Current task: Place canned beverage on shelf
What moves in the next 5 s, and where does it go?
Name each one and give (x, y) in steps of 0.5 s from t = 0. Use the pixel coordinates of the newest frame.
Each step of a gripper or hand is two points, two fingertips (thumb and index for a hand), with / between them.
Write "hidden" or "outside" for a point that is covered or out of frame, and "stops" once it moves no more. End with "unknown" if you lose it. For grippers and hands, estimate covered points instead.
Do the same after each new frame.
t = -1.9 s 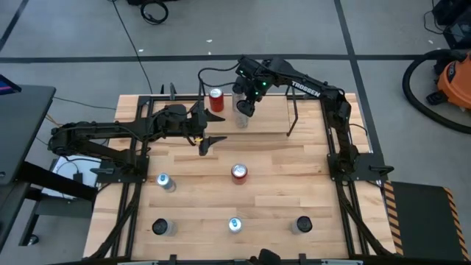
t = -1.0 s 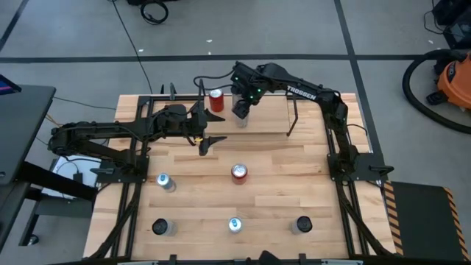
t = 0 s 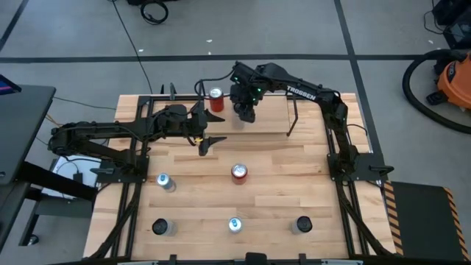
robot's left gripper: (225, 121)/(227, 137) (225, 121)/(227, 137) (225, 121)/(227, 137) (225, 121)/(227, 137) (225, 121)/(227, 138) (225, 121)/(226, 138) (224, 122)/(225, 139) (220, 121)/(221, 138) (205, 109)/(208, 126) (202, 113)/(205, 129) (210, 133)/(212, 148)
robot's right gripper: (240, 116)/(241, 105) (241, 115)/(241, 102) (240, 115)/(241, 103) (240, 115)/(241, 102) (241, 116)/(242, 101) (243, 113)/(244, 98) (249, 138)/(248, 123) (257, 175)/(253, 160) (247, 180)/(241, 165) (247, 177)/(242, 161) (252, 175)/(249, 160)

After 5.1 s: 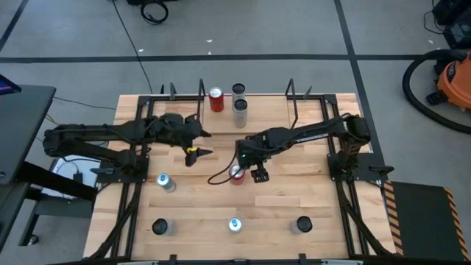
robot's left gripper: (212, 136)/(213, 152) (214, 148)/(214, 163) (223, 157)/(223, 172) (229, 162)/(228, 177) (229, 167)/(227, 182) (231, 171)/(227, 187) (237, 169)/(234, 186) (245, 169)/(243, 185) (247, 170)/(245, 186) (247, 169)/(245, 183) (239, 163)/(236, 178)
robot's right gripper: (252, 173)/(248, 157) (250, 142)/(252, 124) (250, 122)/(254, 104) (250, 123)/(254, 105) (251, 124)/(255, 106) (252, 124)/(255, 107) (252, 128)/(254, 111) (252, 128)/(255, 111) (252, 129)/(255, 111) (250, 132)/(253, 116) (245, 145)/(244, 128)

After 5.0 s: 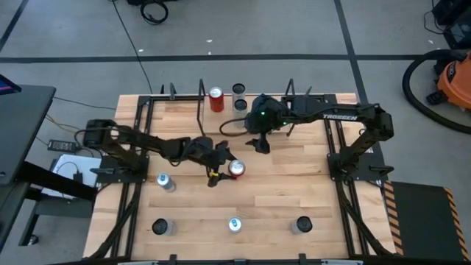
red soda can: (236, 170) (233, 166) (230, 161) (227, 157) (226, 156) (225, 156) (225, 156) (225, 155) (224, 153) (224, 151) (227, 150)
robot's left gripper: (239, 163)/(236, 178) (234, 155)/(228, 169) (232, 148)/(226, 162) (231, 149)/(225, 163) (231, 149)/(225, 162) (231, 147)/(224, 160) (230, 147)/(224, 160) (231, 145)/(225, 159) (230, 142)/(225, 156) stops
robot's right gripper: (245, 145)/(244, 128) (237, 152)/(231, 135) (231, 160)/(225, 143) (228, 162)/(223, 147) (227, 165)/(223, 151) (227, 160)/(224, 144) (226, 160)/(224, 144) (227, 159)/(225, 144) (226, 158)/(224, 142) (225, 154)/(225, 139) (229, 154)/(228, 139)

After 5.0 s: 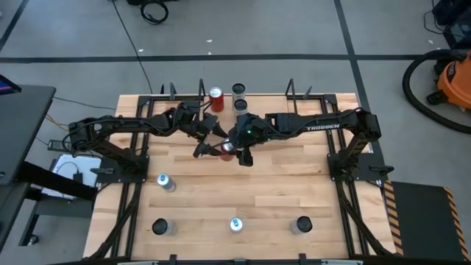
red soda can: (227, 150) (227, 144) (218, 124) (220, 117) (219, 119) stops
robot's left gripper: (229, 138)/(223, 153) (221, 122)/(214, 137) (214, 129)/(202, 144) (205, 131)/(190, 146) stops
robot's right gripper: (229, 154)/(228, 139) (227, 145)/(228, 131) (219, 126)/(222, 111) (217, 122)/(220, 108) (216, 121)/(219, 108) (215, 122)/(217, 110) (213, 121)/(216, 107) (212, 121)/(213, 105) (221, 118)/(222, 100) (251, 126)/(255, 109) (254, 122)/(260, 110)

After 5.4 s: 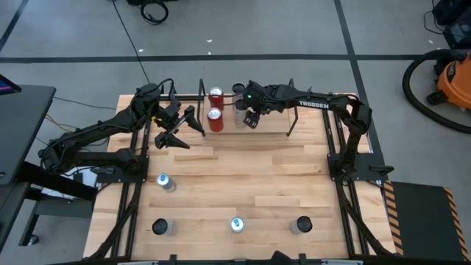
robot's left gripper: (204, 132)/(190, 147) (204, 131)/(191, 146) (204, 131)/(191, 147) (204, 131)/(191, 147) (204, 132)/(191, 147) (205, 130)/(193, 145) (207, 134)/(195, 149) (209, 135)/(199, 151) (210, 135)/(199, 151) (210, 140)/(198, 156) (210, 140)/(198, 156)
robot's right gripper: (249, 114)/(255, 105) (249, 114)/(254, 105) (260, 118)/(264, 108) (256, 129)/(260, 117) (253, 159)/(254, 141) (249, 191)/(238, 174) (251, 207)/(236, 190) (250, 220)/(234, 205) (252, 228)/(233, 215) (243, 228)/(225, 215) (240, 228)/(223, 214)

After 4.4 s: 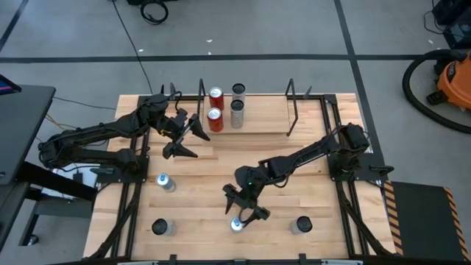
slim silver can with blue tab: (237, 225) (238, 223) (238, 222) (238, 222) (237, 216) (235, 210) (236, 193) (253, 136) (266, 91) (258, 99) (269, 103)
human hand: outside outside outside outside outside outside outside outside (402, 8)/(394, 10) outside (371, 12)/(363, 18)
robot's right gripper: (244, 228)/(226, 215) (242, 229)/(225, 216) (243, 225)/(226, 210) (245, 228)/(229, 213) (243, 229)/(229, 214) (240, 225)/(231, 215) (238, 198)/(230, 187) (251, 142)/(250, 128) (265, 95)/(268, 82) (257, 95)/(260, 86) (265, 101)/(268, 93)

